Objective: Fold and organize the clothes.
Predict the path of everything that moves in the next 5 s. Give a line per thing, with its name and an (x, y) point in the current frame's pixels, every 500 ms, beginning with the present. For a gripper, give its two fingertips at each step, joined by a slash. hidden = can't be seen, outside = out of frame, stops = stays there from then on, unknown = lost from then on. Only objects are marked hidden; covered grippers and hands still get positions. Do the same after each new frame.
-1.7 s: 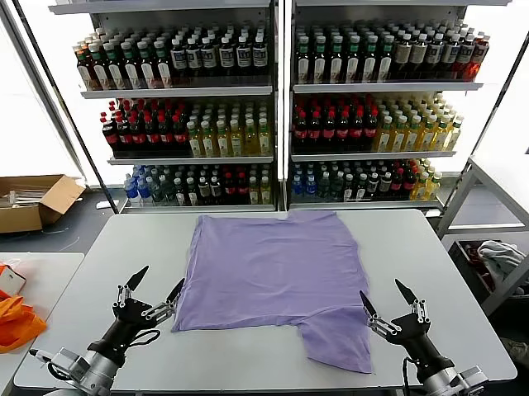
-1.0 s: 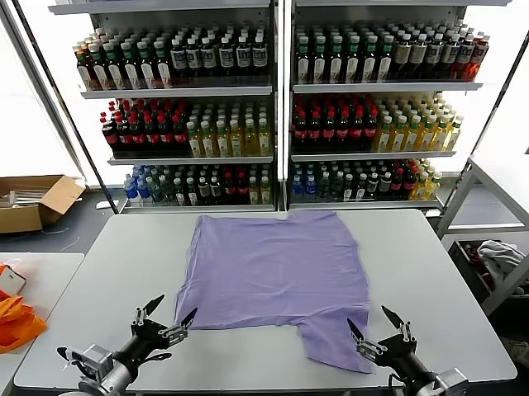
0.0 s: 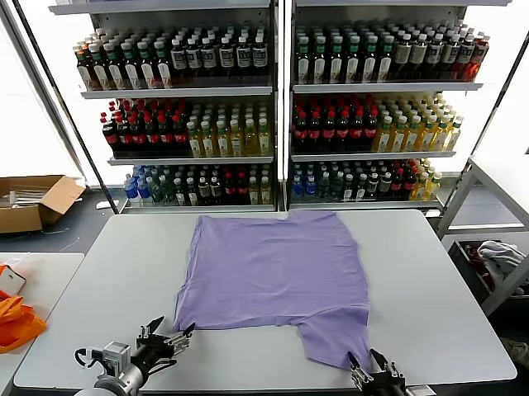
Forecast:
purple T-shirt: (278, 280) (278, 280) (276, 281) (272, 285) (271, 285) (270, 273) (269, 267) stops
robot's left gripper: (165, 319)/(192, 324) (178, 323)/(187, 325) (175, 317)/(176, 317) (169, 323)/(171, 323) (169, 319)/(171, 320) (177, 295)/(179, 295) (184, 273)/(186, 272) (167, 270)/(183, 269) (165, 290)/(193, 290) (170, 295)/(188, 294) (175, 301)/(177, 300)
robot's right gripper: (367, 359)/(350, 360) (354, 362)/(352, 363) (351, 352)/(348, 352) (349, 358)/(346, 358) (344, 324)/(342, 324) (345, 273)/(343, 274) (339, 253)/(335, 254) (358, 257)/(338, 259) (378, 289)/(348, 290) (355, 300)/(342, 300) (351, 304)/(348, 304)

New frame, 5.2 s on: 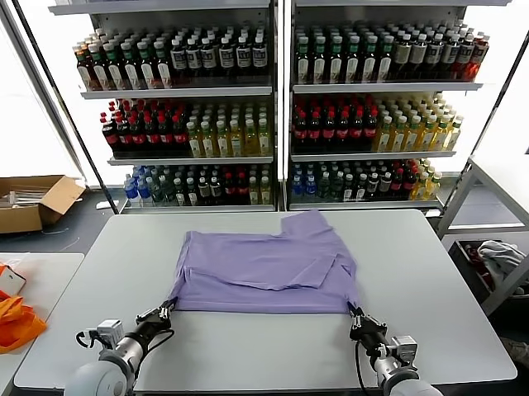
purple T-shirt: (269, 269) (267, 287) (266, 314) (266, 316) (266, 316) (266, 316) (266, 316) (266, 316) (266, 316) (266, 318) (265, 328)
robot's left gripper: (175, 304)/(176, 304) (165, 324)/(167, 324) (148, 359)/(155, 358) (130, 341)/(159, 341) (153, 299)/(184, 305) (162, 271)/(188, 275) (163, 269)/(189, 273) (169, 274)/(188, 278) (187, 280)/(192, 281) (184, 271)/(186, 271) (180, 272)/(181, 272)
robot's right gripper: (353, 306)/(350, 306) (362, 330)/(360, 330) (375, 350)/(365, 352) (399, 317)/(367, 326) (377, 265)/(348, 276) (351, 239)/(326, 247) (332, 239)/(309, 245) (317, 244)/(303, 249) (311, 249)/(309, 250) (310, 235)/(308, 235) (318, 248)/(316, 248)

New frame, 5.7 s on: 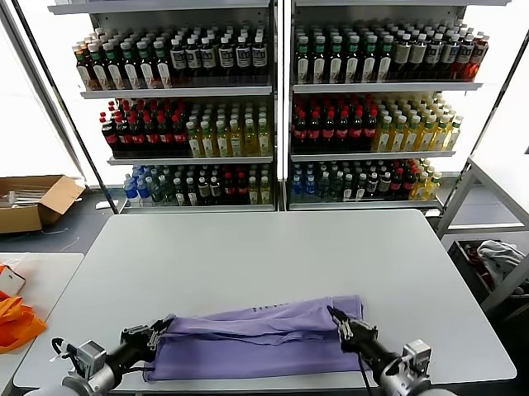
purple T-shirt: (263, 342) (263, 343) (263, 343) (263, 343) (263, 343) (258, 341) (229, 332) (208, 329) (187, 325) (187, 325) (192, 326)
robot's left gripper: (169, 318)/(170, 319) (150, 319)/(164, 325) (133, 327)/(168, 330) (129, 349)/(165, 340) (143, 352)/(164, 347) (159, 338)/(161, 338) (127, 309)/(129, 309) (51, 278)/(53, 278) (149, 283)/(151, 283) (215, 306)/(216, 306) (222, 309)/(237, 316)
robot's right gripper: (330, 313)/(328, 314) (351, 309)/(337, 313) (398, 292)/(362, 298) (404, 287)/(366, 293) (406, 284)/(369, 287) (407, 279)/(370, 281) (410, 277)/(373, 278) (405, 274)/(368, 276) (405, 278)/(367, 280) (398, 278)/(361, 281) (396, 275)/(359, 278)

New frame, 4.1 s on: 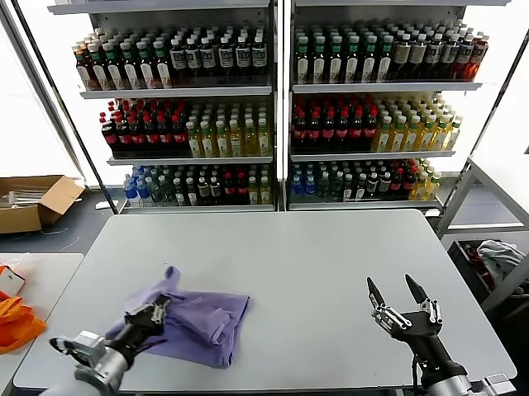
purple T-shirt: (183, 324) (188, 325) (193, 326) (196, 327) (196, 327) (197, 327) (160, 314) (139, 305) (145, 305) (167, 304) (211, 306)
robot's left gripper: (167, 289)/(169, 290) (221, 309)/(224, 310) (216, 304)/(236, 312) (154, 289)/(185, 295) (137, 307)/(168, 308) (151, 314)/(167, 315) (135, 303)/(137, 303) (45, 269)/(48, 269) (98, 279)/(101, 279) (201, 288)/(203, 289) (218, 268)/(229, 269)
robot's right gripper: (404, 278)/(367, 281) (396, 277)/(360, 280) (396, 275)/(359, 278) (393, 277)/(356, 280) (394, 280)/(357, 284) (393, 283)/(355, 288) (396, 282)/(358, 286) (399, 280)/(361, 284) (402, 281)/(365, 284) (406, 287)/(369, 289) (387, 293)/(353, 293)

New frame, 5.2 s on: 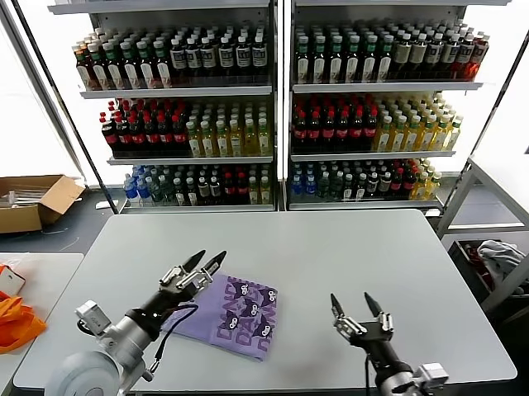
purple T-shirt: (222, 314) (222, 314) (219, 314) (240, 309) (255, 305) stops
robot's left gripper: (207, 255)/(224, 256) (188, 251)/(214, 254) (181, 250)/(210, 254) (181, 251)/(210, 256) (182, 253)/(211, 257) (184, 254)/(213, 259) (179, 254)/(208, 258) (178, 254)/(207, 258) (163, 252)/(193, 256) (135, 249)/(168, 253) (118, 254)/(154, 259)
robot's right gripper: (367, 295)/(334, 296) (297, 319)/(267, 322) (266, 329)/(246, 331) (273, 319)/(270, 320) (304, 303)/(301, 304) (322, 272)/(300, 279) (283, 271)/(253, 282) (277, 275)/(249, 287) (313, 246)/(280, 256) (381, 253)/(343, 259) (411, 262)/(372, 267)

